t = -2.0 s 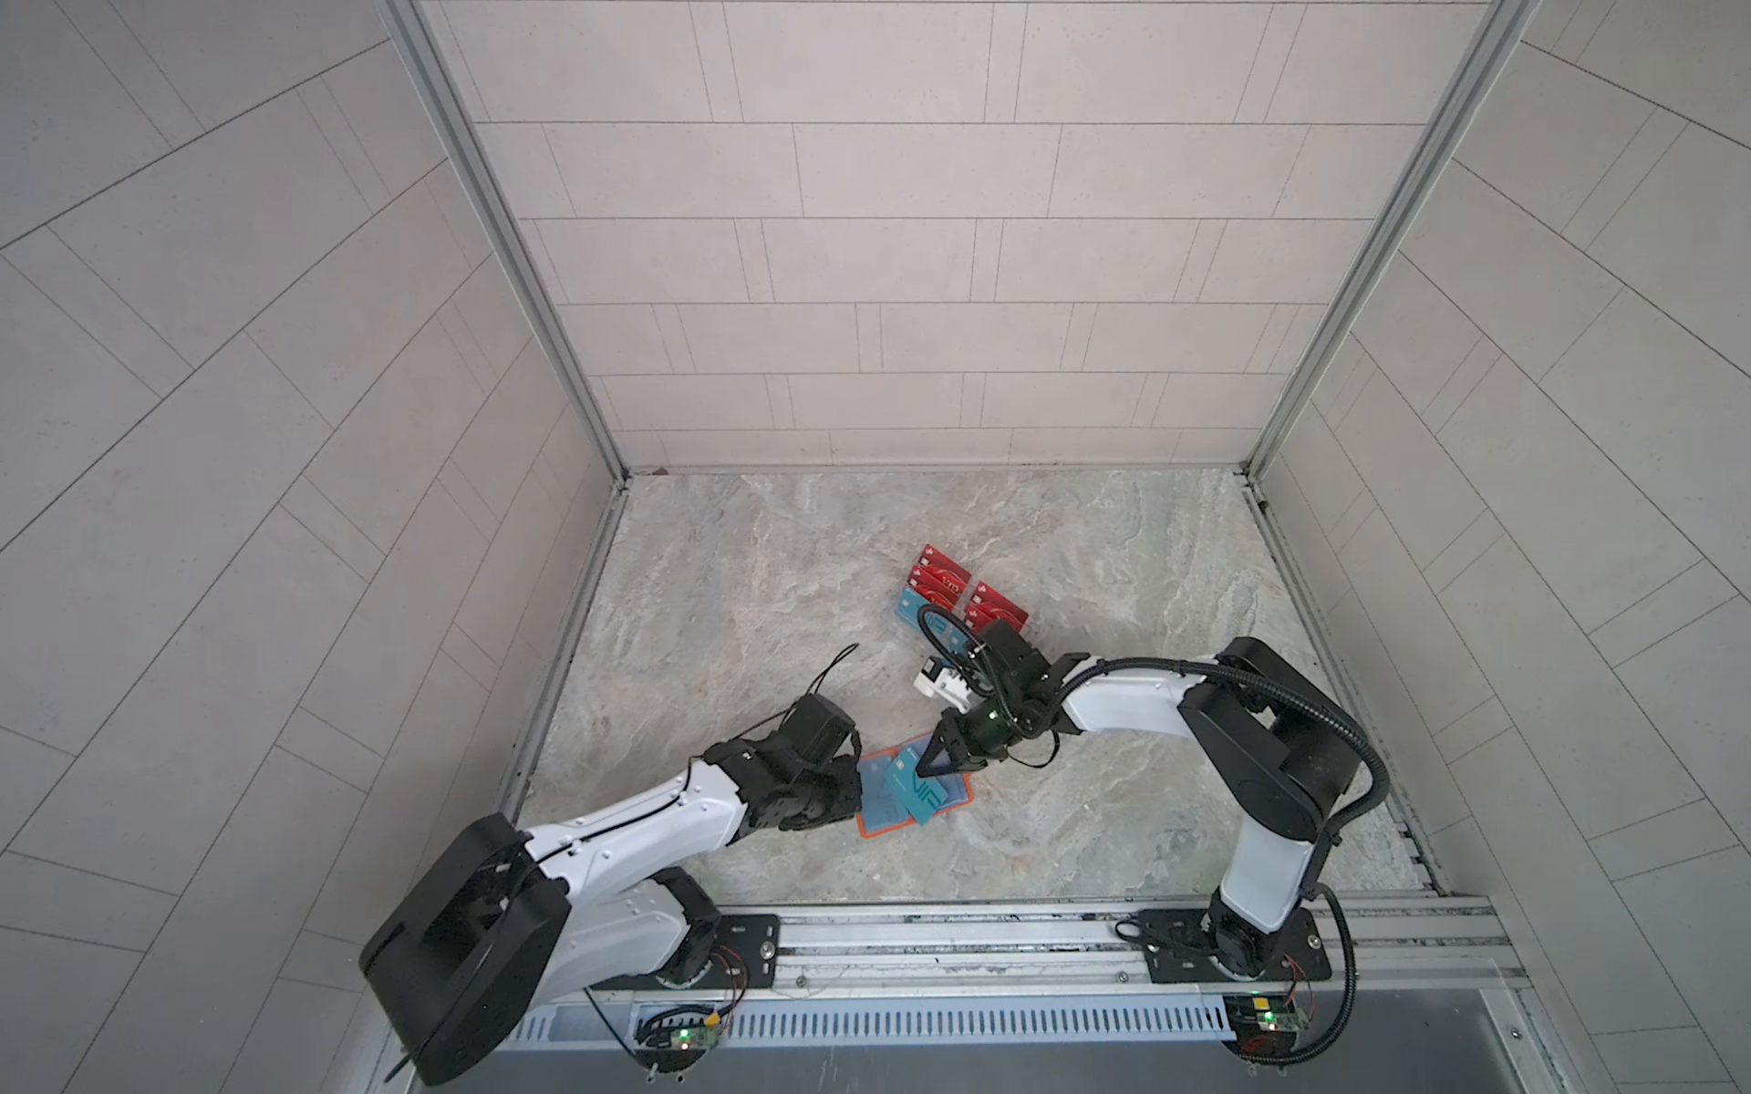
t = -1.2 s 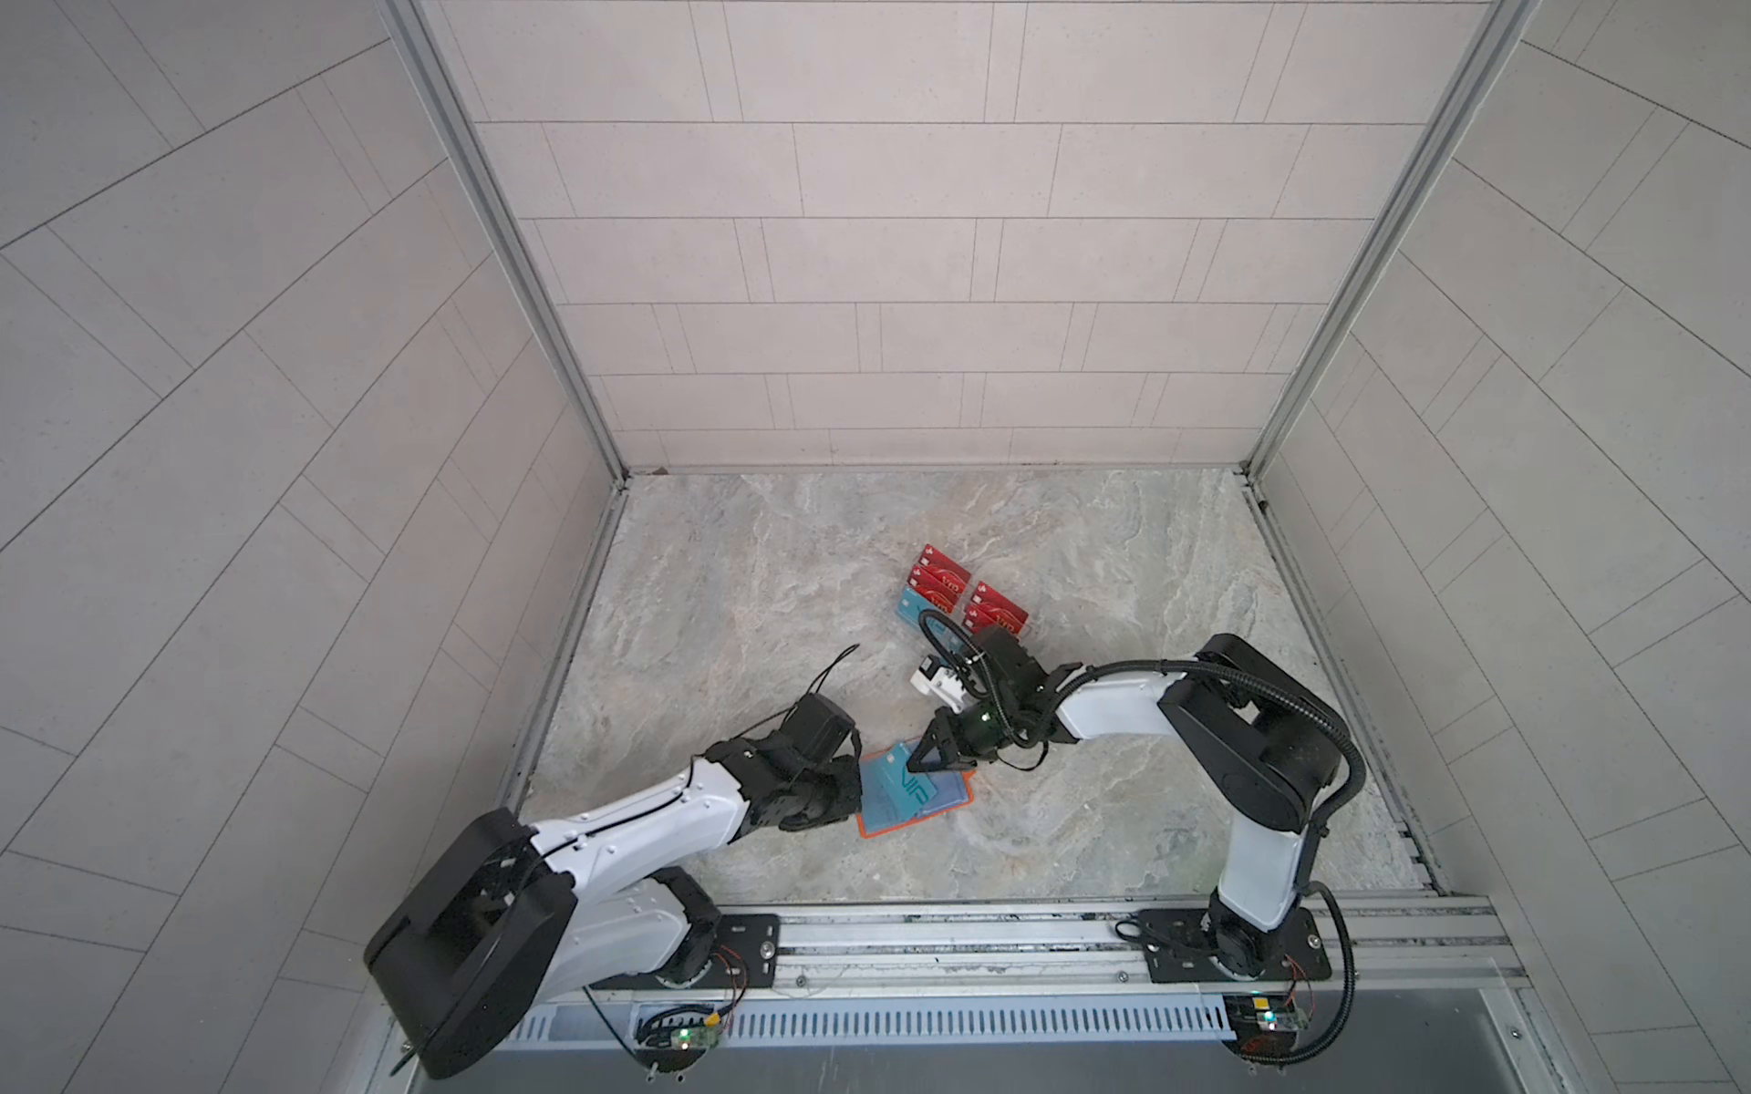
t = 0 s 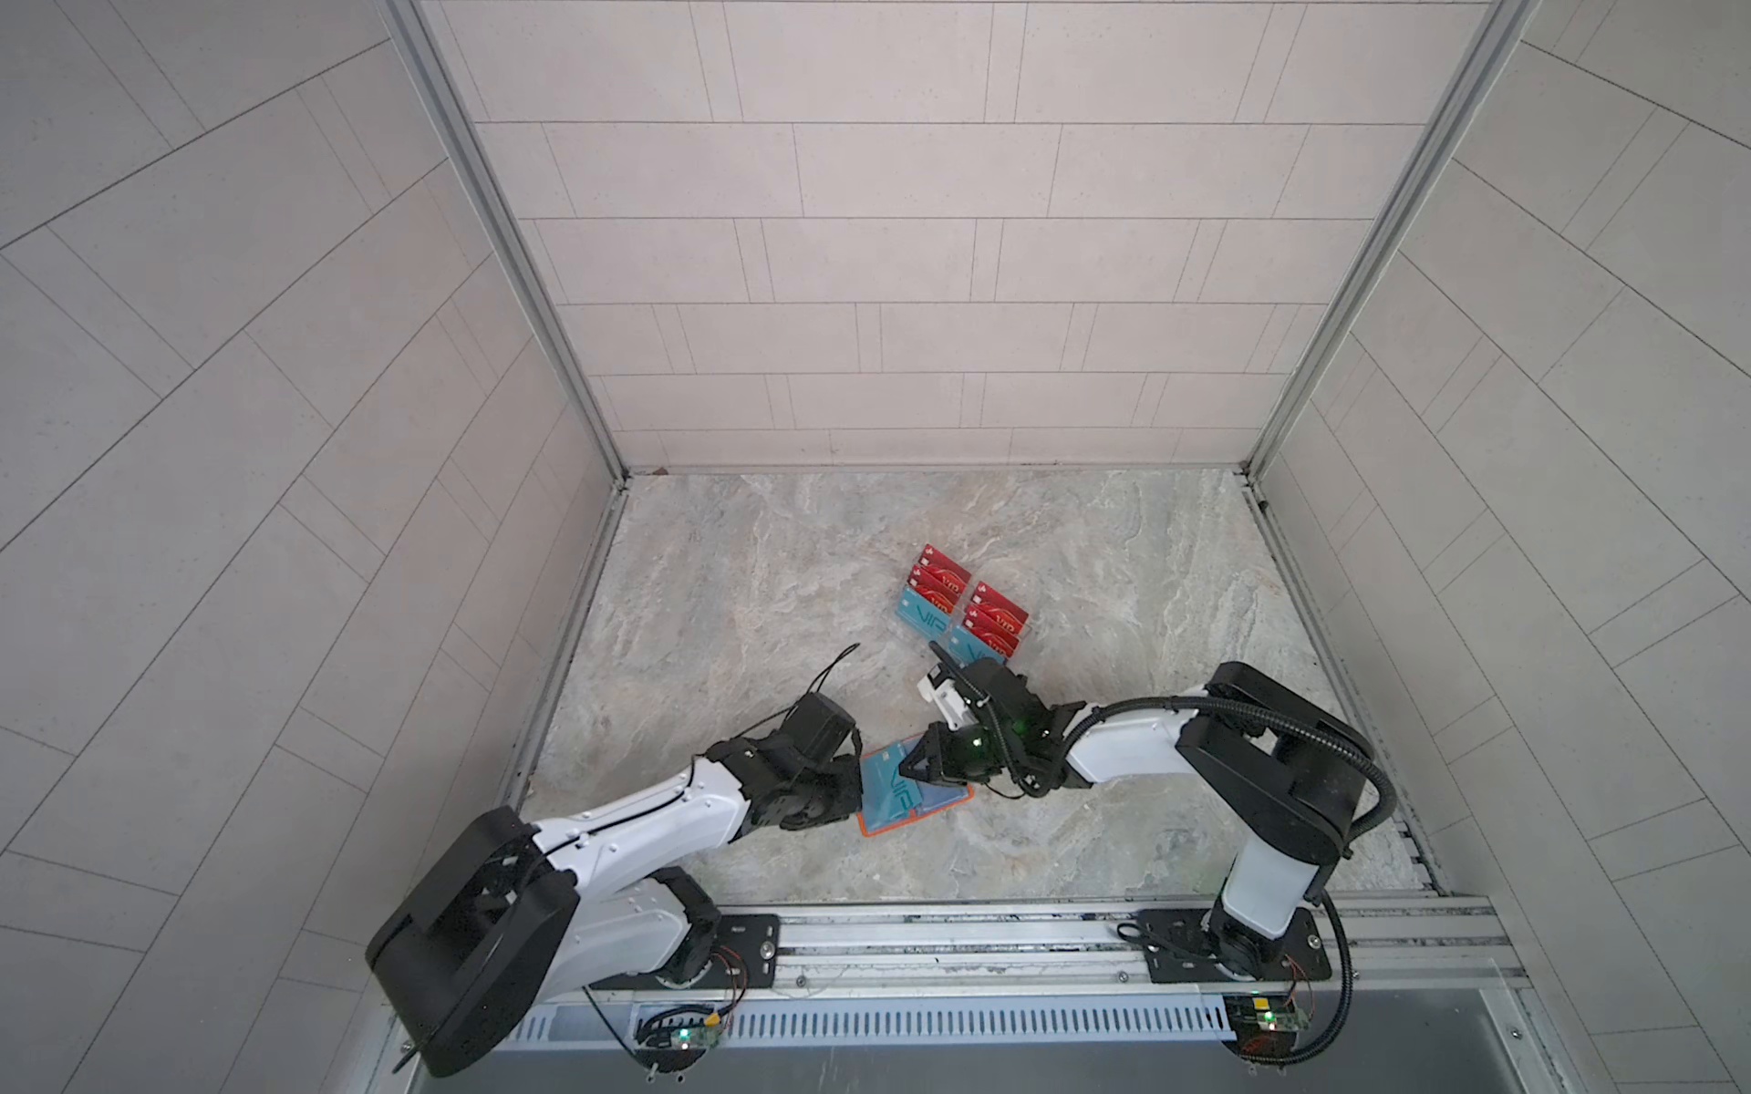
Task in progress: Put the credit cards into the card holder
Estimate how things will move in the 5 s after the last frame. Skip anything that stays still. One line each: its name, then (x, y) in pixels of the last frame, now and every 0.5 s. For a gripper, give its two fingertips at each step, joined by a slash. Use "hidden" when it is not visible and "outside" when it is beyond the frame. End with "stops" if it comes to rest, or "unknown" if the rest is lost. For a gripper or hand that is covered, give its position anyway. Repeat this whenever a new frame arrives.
left gripper: (862, 810)/(859, 793) (862, 798)/(866, 782) (866, 789)/(874, 773) (870, 784)/(878, 769) (873, 778)/(881, 765) (875, 769)/(884, 755) (869, 785)/(878, 769) (873, 808)/(884, 792) (877, 817)/(887, 801) (886, 823)/(897, 810) (909, 810)/(921, 796)
right gripper: (897, 769)/(906, 777) (891, 784)/(901, 795) (887, 794)/(900, 807) (884, 796)/(899, 810) (881, 796)/(898, 810) (884, 793)/(900, 810) (897, 790)/(914, 806) (909, 781)/(929, 798) (925, 774)/(945, 793) (930, 775)/(952, 794) (945, 782)/(965, 801)

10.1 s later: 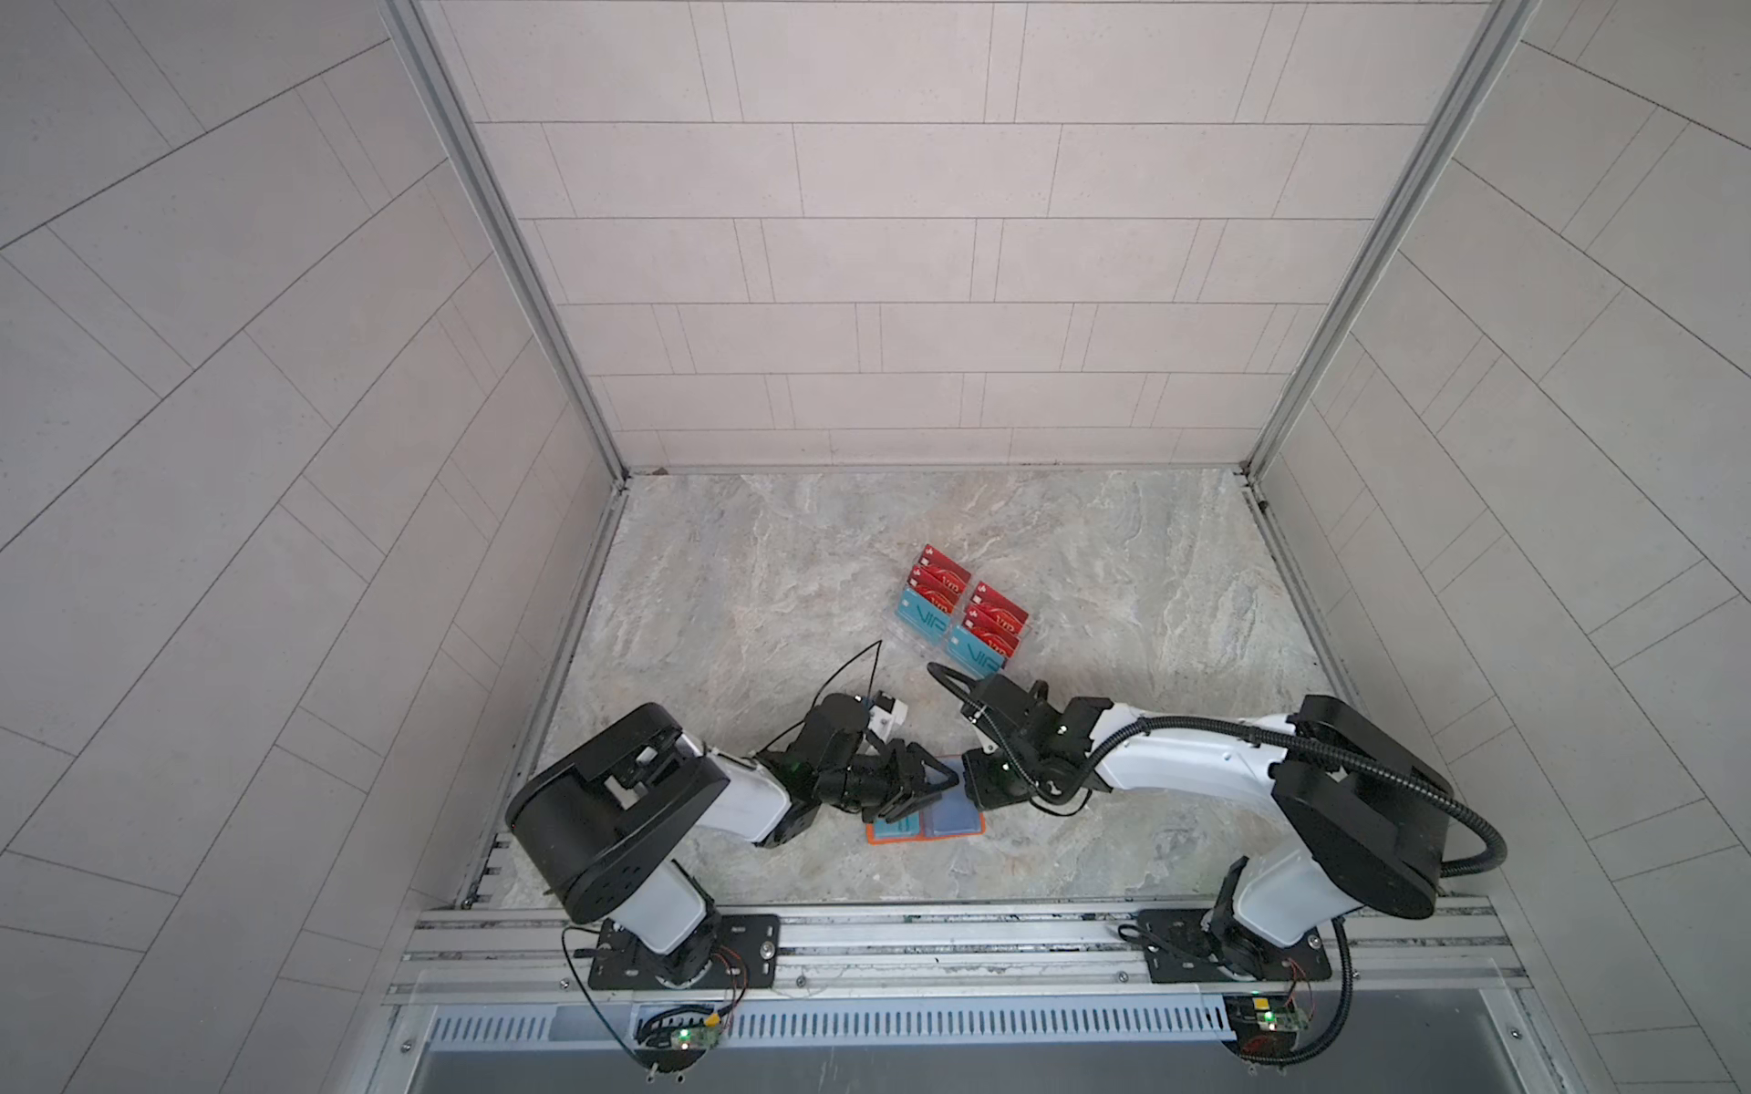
left gripper: (938, 796)/(960, 779) (938, 793)/(956, 781) (938, 790)/(952, 782) (938, 790)/(949, 785) (938, 789)/(950, 784) (935, 791)/(953, 781) (926, 798)/(954, 779) (914, 790)/(942, 773) (875, 774)/(892, 752) (862, 785)/(878, 766) (875, 799)/(892, 779)
right gripper: (966, 790)/(980, 810) (966, 785)/(981, 803) (966, 780)/(982, 797) (968, 777)/(984, 793) (972, 782)/(985, 795) (965, 787)/(979, 800) (958, 791)/(974, 805) (950, 793)/(969, 807) (911, 793)/(941, 807) stops

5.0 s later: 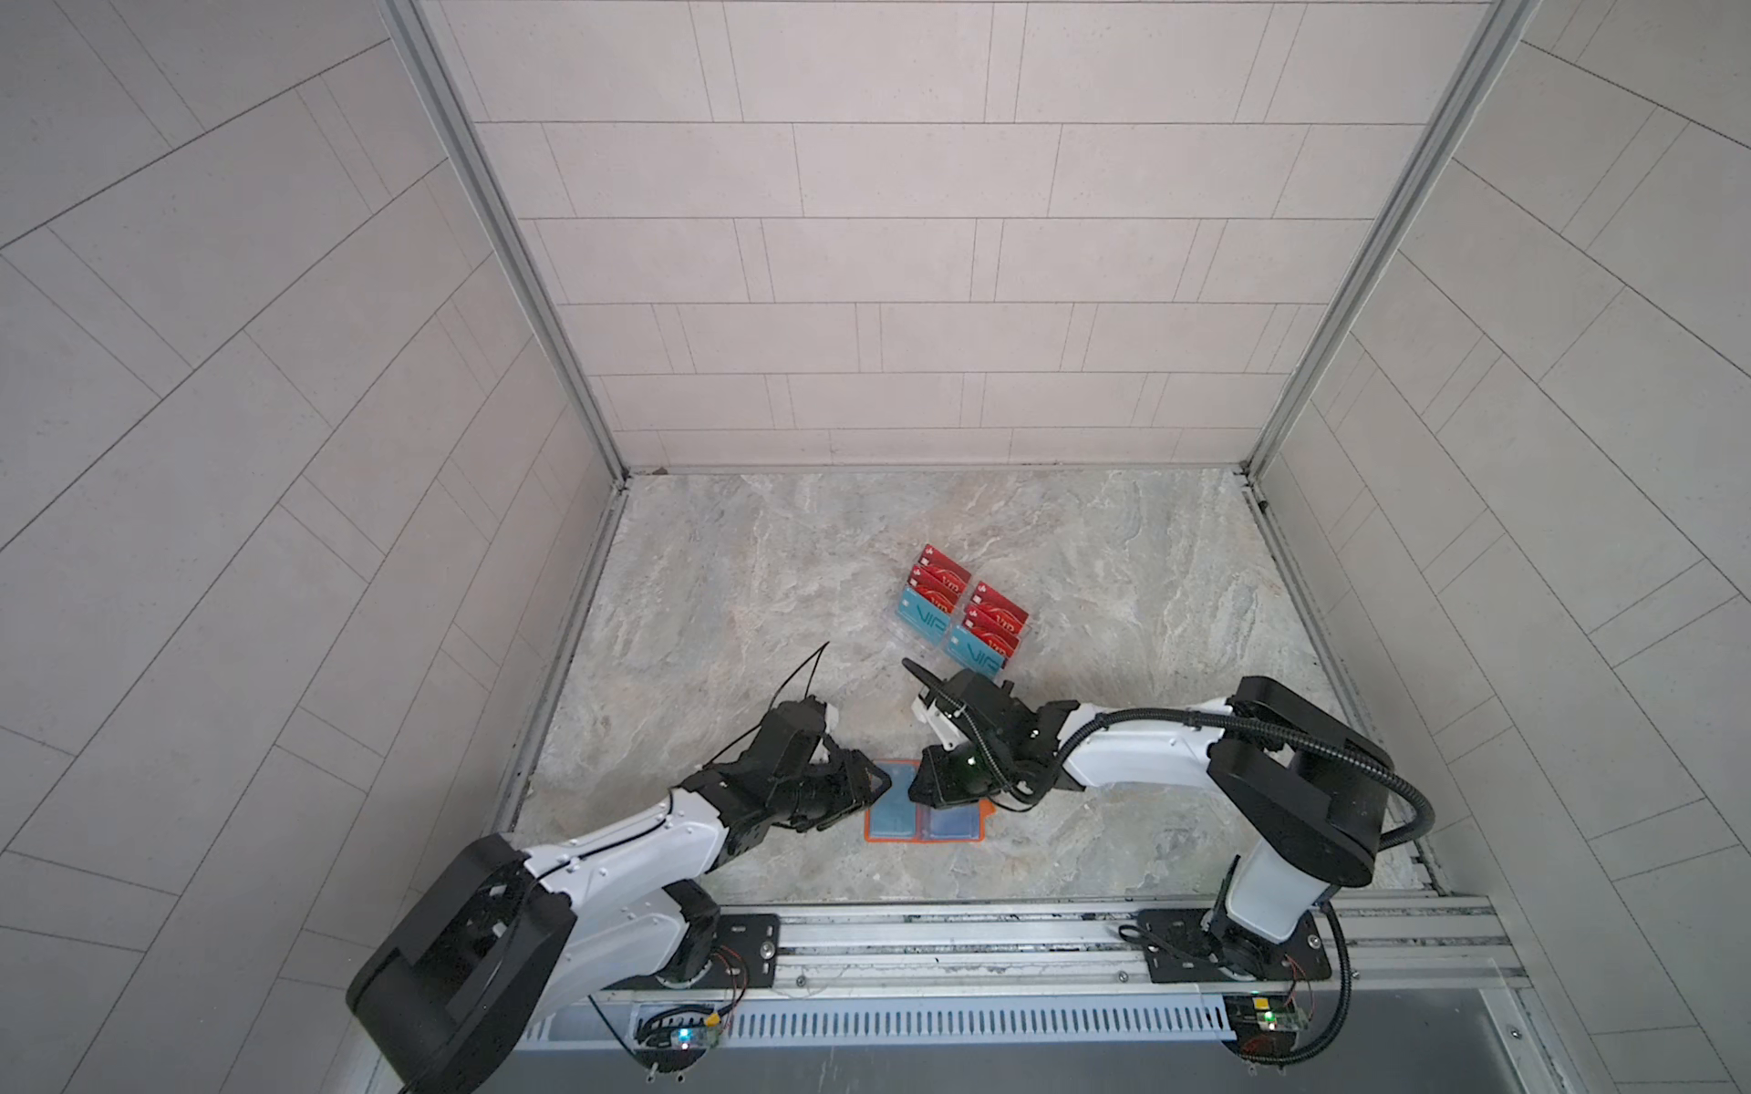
left gripper: (875, 799)/(892, 779) (878, 793)/(895, 774) (871, 767)/(882, 745) (868, 749)/(877, 725) (860, 760)/(868, 736) stops
right gripper: (908, 793)/(936, 807) (911, 788)/(938, 801) (923, 707)/(949, 722) (943, 644)/(966, 659) (956, 636)/(974, 647) (958, 641)/(974, 651) (958, 643)/(974, 651) (959, 644)/(973, 652) (965, 647)/(973, 654) (968, 644)/(974, 649) (958, 636)/(963, 642)

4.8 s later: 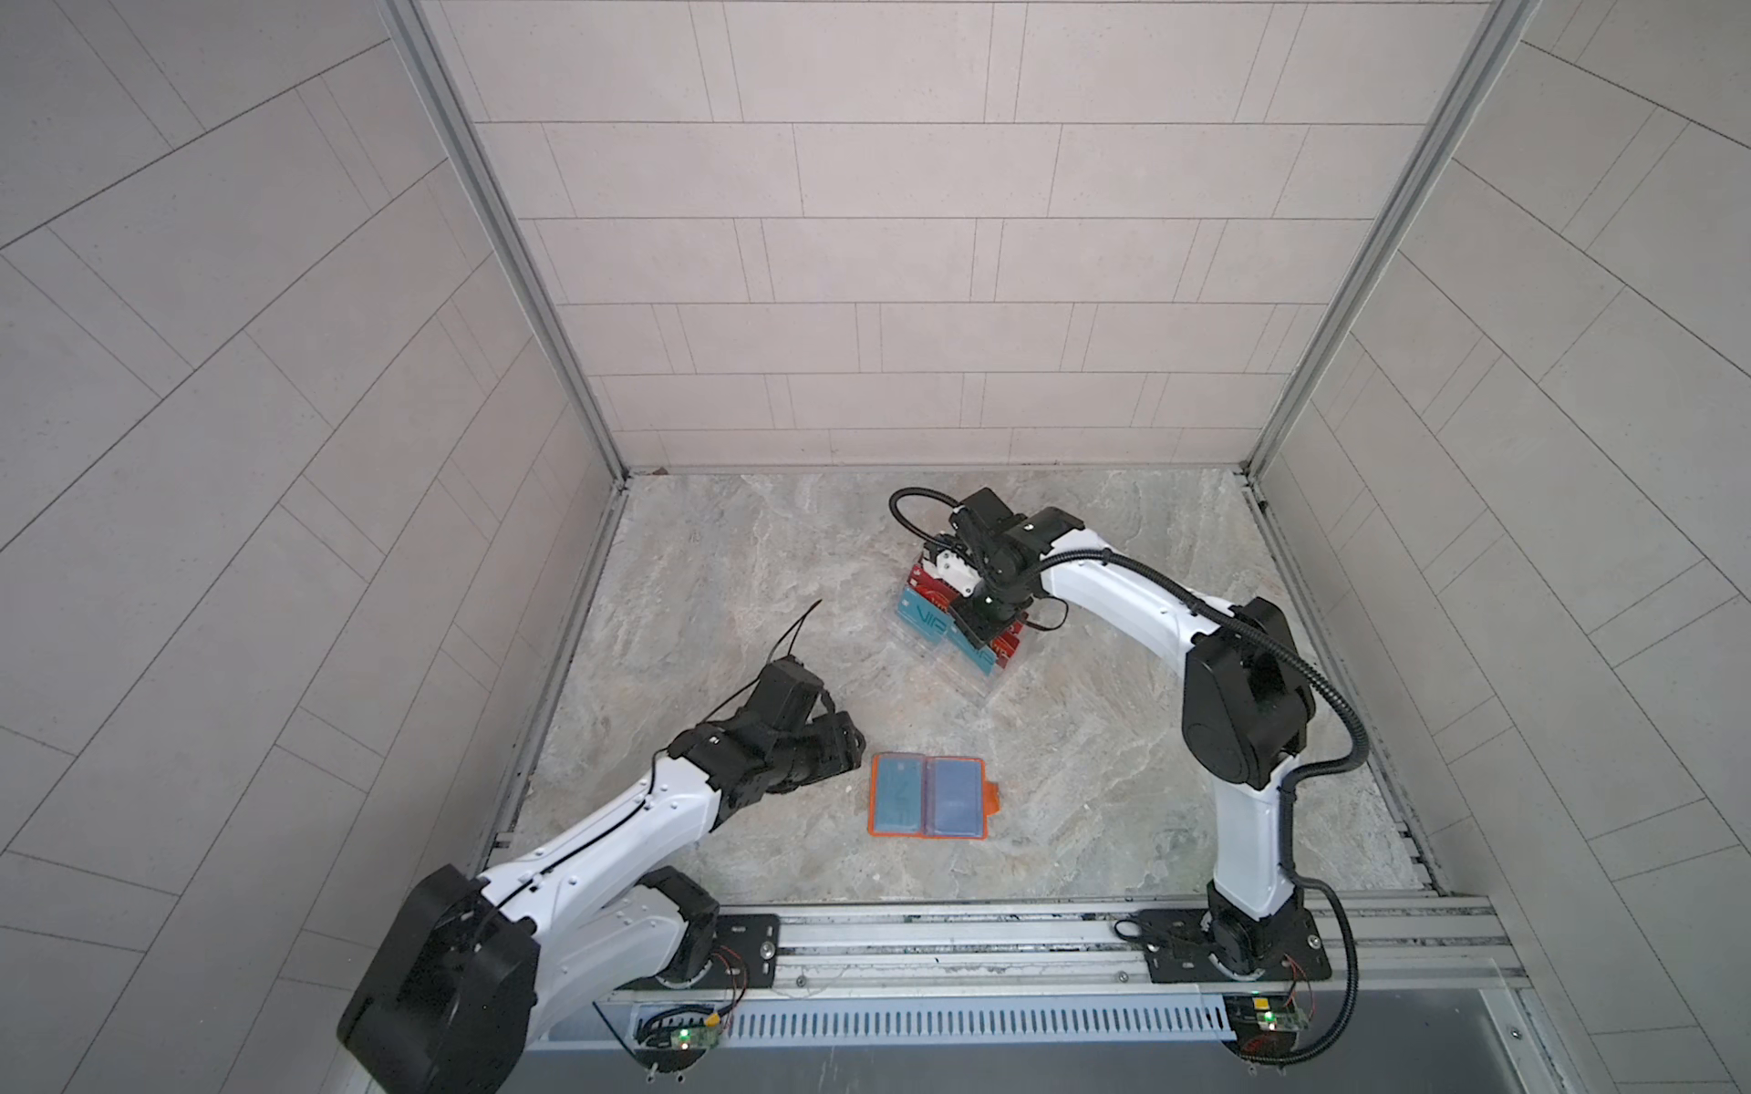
teal credit card: (971, 645) (944, 651) (944, 793) (944, 793) (945, 795) (946, 797) (947, 799) (947, 799) (947, 801) (938, 796) (930, 799)
left gripper: (859, 763)/(867, 738) (859, 758)/(867, 733) (889, 774)/(903, 755) (891, 784)/(901, 769) (891, 790)/(899, 777) stops
right gripper: (968, 637)/(974, 643) (941, 635)/(947, 640) (944, 777)/(949, 782) (944, 777)/(949, 782) (945, 778)/(951, 784) (948, 780)/(953, 786) (949, 782)/(955, 788) (947, 782)/(953, 788) (944, 782)/(950, 788) stops

